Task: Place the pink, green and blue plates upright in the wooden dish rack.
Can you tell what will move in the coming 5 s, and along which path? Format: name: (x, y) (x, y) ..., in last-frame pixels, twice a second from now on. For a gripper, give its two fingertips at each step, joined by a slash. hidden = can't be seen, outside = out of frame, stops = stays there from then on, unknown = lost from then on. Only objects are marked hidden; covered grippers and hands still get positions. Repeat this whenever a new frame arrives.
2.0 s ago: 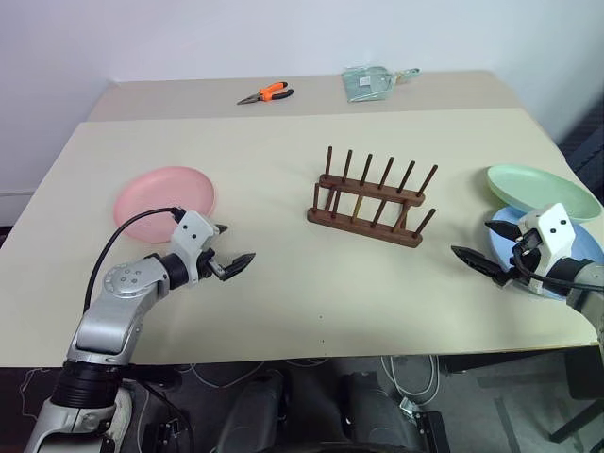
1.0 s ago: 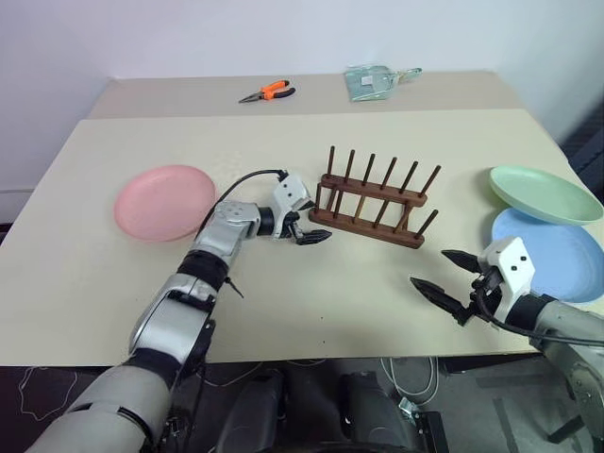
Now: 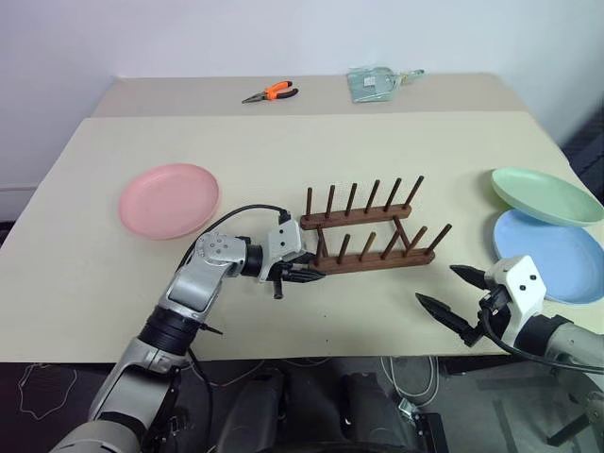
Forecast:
wooden dish rack: (372, 232) (374, 237) (374, 225) (366, 201) (362, 192) stops
pink plate: (167, 203) (167, 203) (167, 203) (167, 203) (167, 203) (167, 203) (192, 187) (311, 90) (330, 105) (415, 76) (413, 112)
left gripper: (317, 259)/(327, 276) (276, 273)/(278, 279) (326, 262)/(328, 266) (299, 237)/(311, 245) (193, 176)/(226, 180) (140, 217)/(143, 226) (157, 202)/(160, 208) (249, 76)/(252, 81) (270, 86)/(273, 91) (231, 157)/(254, 170) (290, 223)/(303, 243)
right gripper: (414, 293)/(449, 266) (419, 292)/(422, 288) (412, 260)/(416, 257) (401, 246)/(418, 232) (373, 250)/(403, 218) (361, 249)/(389, 216) (367, 238)/(397, 205) (318, 180)/(333, 124) (329, 173)/(327, 165) (401, 128)/(408, 125) (412, 128)/(420, 126)

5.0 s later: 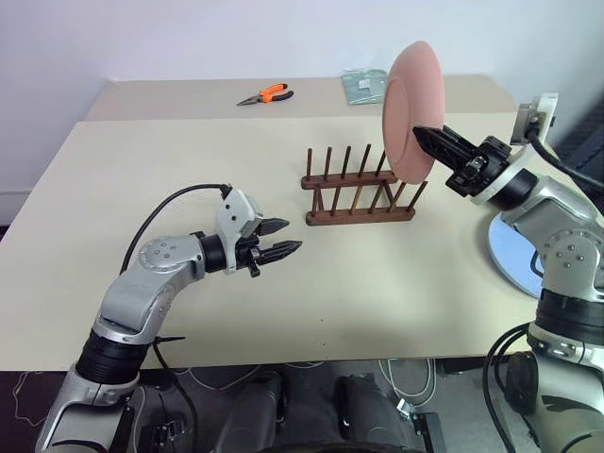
pink plate: (413, 112) (419, 158) stops
green plate: (545, 195) (545, 195) (545, 195) (545, 195) (528, 145) (433, 56) (395, 120) (378, 154) stops
blue plate: (549, 256) (549, 256) (549, 256) (549, 256) (549, 256) (549, 256) (549, 256) (549, 256) (549, 256) (555, 221) (531, 80)
left gripper: (290, 223)/(303, 243) (292, 228)/(305, 248) (291, 229)/(304, 249) (297, 231)/(310, 251) (287, 226)/(301, 245) (278, 216)/(292, 233) (277, 214)/(291, 231) (280, 211)/(295, 228) (293, 208)/(307, 228) (297, 210)/(311, 229) (285, 216)/(298, 234)
right gripper: (412, 128)/(420, 126) (429, 124)/(446, 122) (488, 168)/(528, 144) (552, 210)/(556, 202) (534, 174)/(539, 167) (431, 77)/(439, 76) (386, 130)/(400, 129) (395, 169)/(430, 159) (452, 232)/(494, 213) (513, 239)/(522, 227) (490, 103)/(503, 100)

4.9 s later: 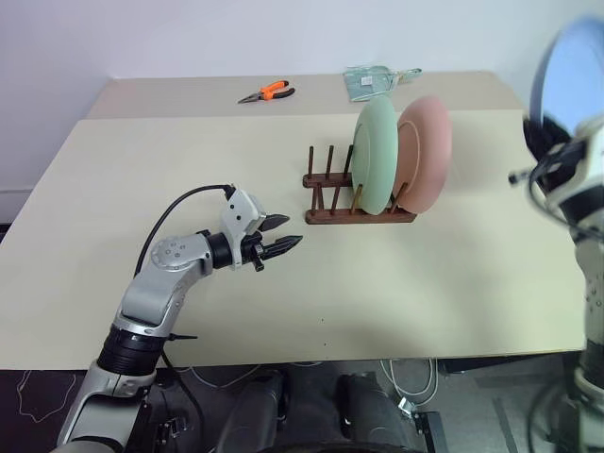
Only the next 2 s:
blue plate: (577, 83) (350, 69) (335, 130) (326, 152) (323, 156)
left gripper: (290, 218)/(303, 236) (265, 210)/(280, 226) (264, 210)/(279, 226) (265, 212)/(280, 228) (222, 225)/(239, 240)
right gripper: (525, 117)/(540, 113) (350, 49)/(358, 48) (335, 103)/(342, 102) (325, 109)/(349, 94) (432, 214)/(458, 196)

